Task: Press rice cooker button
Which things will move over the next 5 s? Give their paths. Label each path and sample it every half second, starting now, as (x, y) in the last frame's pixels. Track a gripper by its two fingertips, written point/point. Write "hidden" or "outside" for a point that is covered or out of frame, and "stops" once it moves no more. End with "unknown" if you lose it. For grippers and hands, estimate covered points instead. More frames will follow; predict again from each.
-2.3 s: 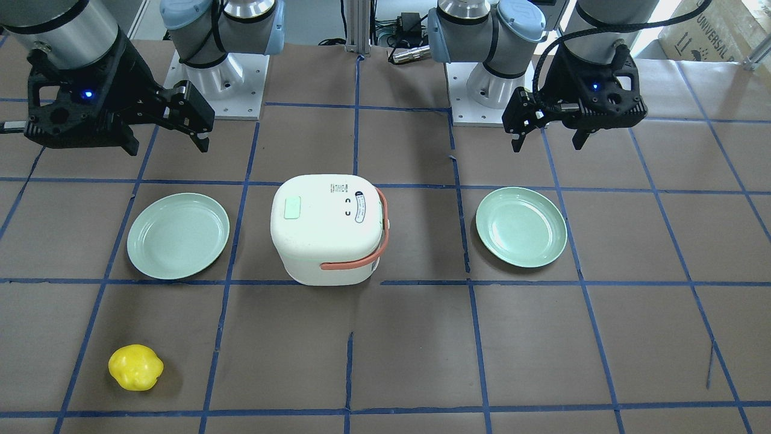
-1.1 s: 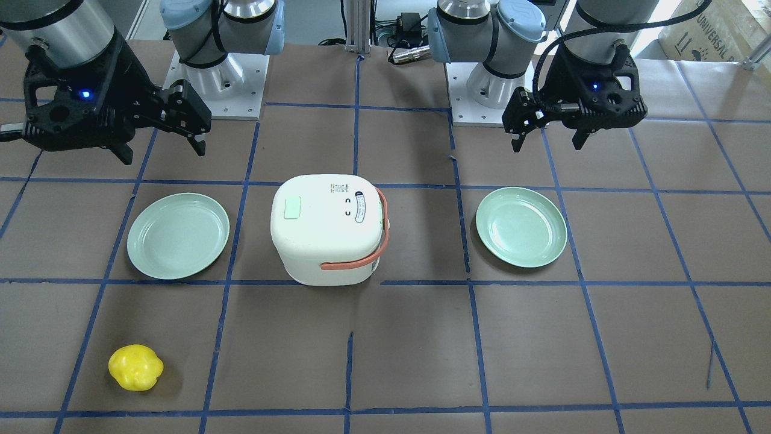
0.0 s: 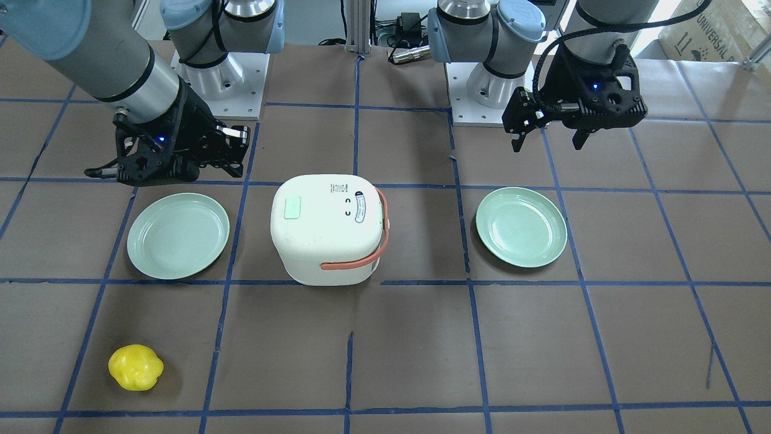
white rice cooker lid: (326, 215) (326, 215) (326, 215) (326, 215) (326, 215) (326, 215) (326, 215) (326, 215) (326, 215) (330, 208) (347, 196)
robot's right gripper: (237, 170)/(237, 170) (268, 179)/(267, 179) (283, 174)/(283, 174) (292, 174)/(292, 174) (292, 182)/(292, 182) (293, 189)/(293, 189) (295, 193)/(294, 193) (295, 197)/(295, 197) (295, 198)/(295, 198) (290, 180)/(289, 180) (269, 163)/(244, 168)

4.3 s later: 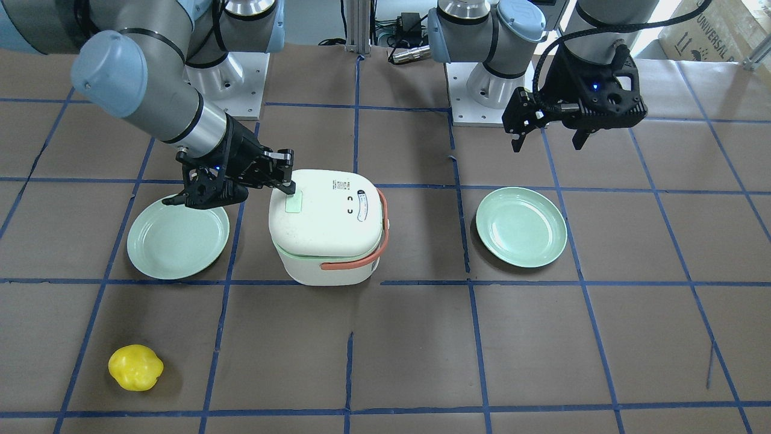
white rice cooker lid: (325, 212) (342, 199) (359, 187) (371, 184) stops
robot's right gripper: (292, 189)/(292, 190) (277, 168)/(268, 170) (242, 150)/(190, 156) (220, 142)/(158, 147) (225, 139)/(166, 142) (222, 141)/(162, 144) (218, 148)/(155, 151) (224, 139)/(165, 143) (206, 136)/(144, 139) (205, 133)/(139, 136) (212, 130)/(149, 136)

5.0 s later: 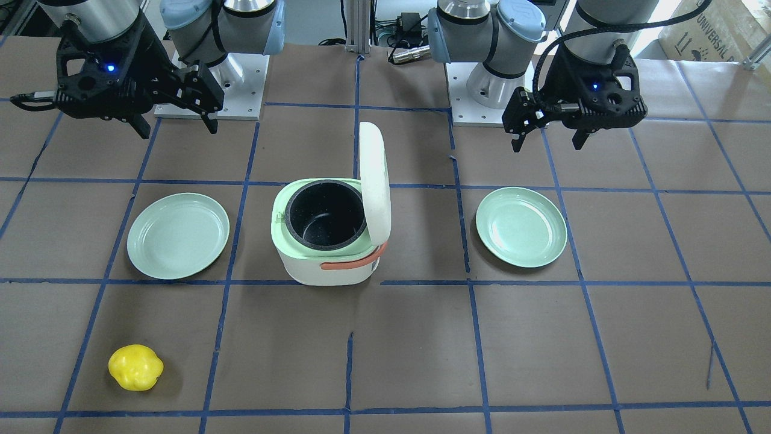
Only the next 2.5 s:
robot's right gripper: (212, 130)/(149, 136) (211, 130)/(150, 135) (207, 132)/(145, 137) (203, 134)/(139, 135) (202, 132)/(137, 138) (197, 134)/(131, 135)

